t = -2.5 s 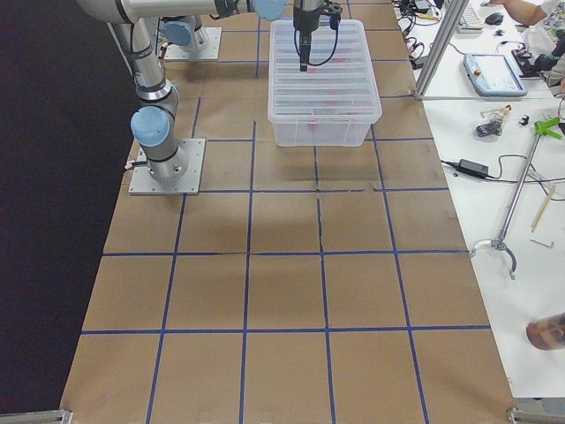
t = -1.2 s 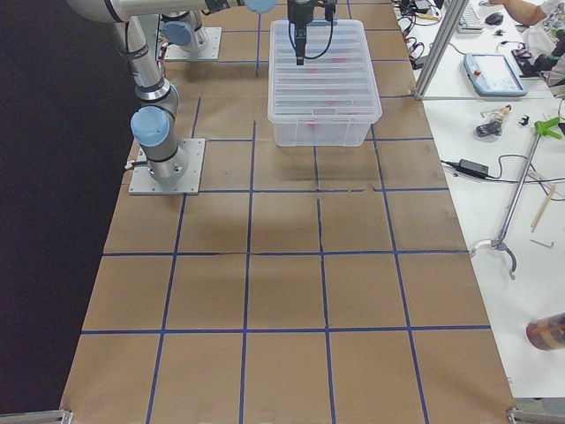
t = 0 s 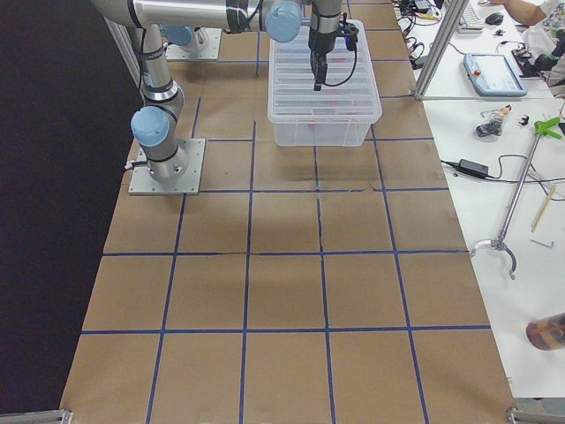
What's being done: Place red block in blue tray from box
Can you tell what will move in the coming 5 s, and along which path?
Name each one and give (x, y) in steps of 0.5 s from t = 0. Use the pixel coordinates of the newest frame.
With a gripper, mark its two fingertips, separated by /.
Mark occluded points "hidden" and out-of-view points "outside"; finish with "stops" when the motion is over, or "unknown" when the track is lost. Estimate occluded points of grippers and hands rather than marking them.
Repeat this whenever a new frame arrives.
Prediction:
clear ribbed plastic lid: (320, 67) (320, 67) (320, 67) (320, 67) (321, 71) (321, 76) (321, 83) (322, 91) (322, 98) (323, 103) (323, 103)
robot's left gripper: outside outside outside outside outside outside outside outside/(289, 4) (313, 24)/(293, 25) (317, 51)/(298, 51) (320, 67)/(302, 67)
robot's right gripper: (313, 69)/(314, 87) (320, 94)/(321, 113) (316, 114)/(316, 133) (314, 118)/(315, 136) (315, 125)/(316, 143) (315, 134)/(316, 153) (314, 141)/(316, 161) (314, 152)/(315, 173) (315, 161)/(316, 183) (315, 168)/(316, 190) (316, 165)/(317, 187)

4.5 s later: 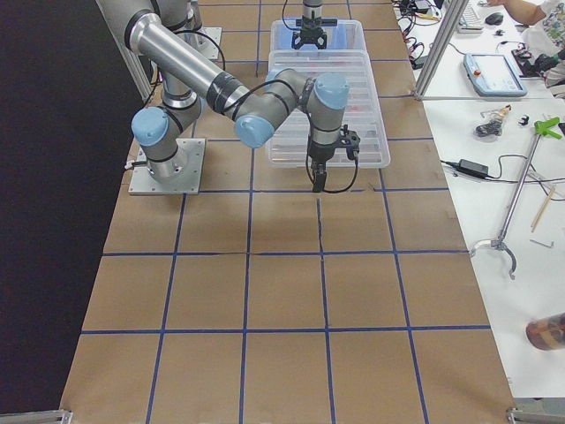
robot's left gripper: (317, 54)/(299, 53) (320, 67)/(302, 67) (319, 70)/(306, 71) (315, 60)/(308, 60) (314, 27)/(306, 27) (311, 4)/(304, 4) (309, 15)/(302, 15) (310, 33)/(303, 33) (314, 30)/(300, 30) (313, 7)/(294, 7) outside
robot's right gripper: (314, 169)/(316, 191) (316, 164)/(317, 186) (316, 127)/(314, 148) (312, 80)/(307, 99) (305, 53)/(300, 71) (303, 50)/(300, 67) (308, 61)/(309, 79) (315, 89)/(315, 109) (317, 127)/(318, 150) (321, 166)/(324, 190) (319, 183)/(320, 207)

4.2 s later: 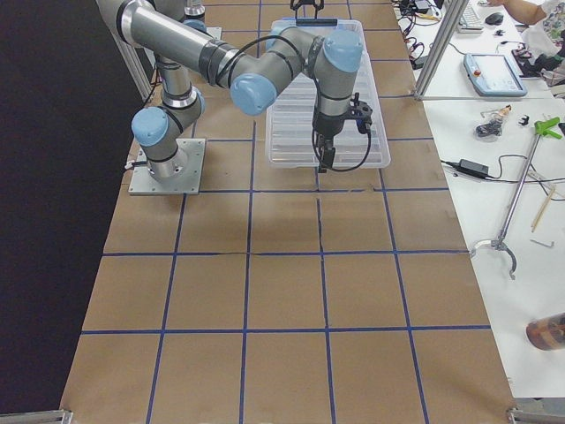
clear ribbed plastic lid: (323, 103) (323, 103) (323, 103) (323, 103) (322, 96) (321, 88) (320, 80) (320, 70) stops
robot's left gripper: (315, 21)/(298, 21) outside outside outside outside stops
robot's right gripper: (318, 146)/(321, 169) (321, 175)/(324, 199) (315, 183)/(315, 207) (313, 176)/(313, 199) (315, 166)/(315, 188) (312, 155)/(311, 175) (309, 142)/(307, 162) (309, 131)/(307, 151) (310, 125)/(308, 144) (318, 119)/(317, 139) (320, 87)/(319, 104)

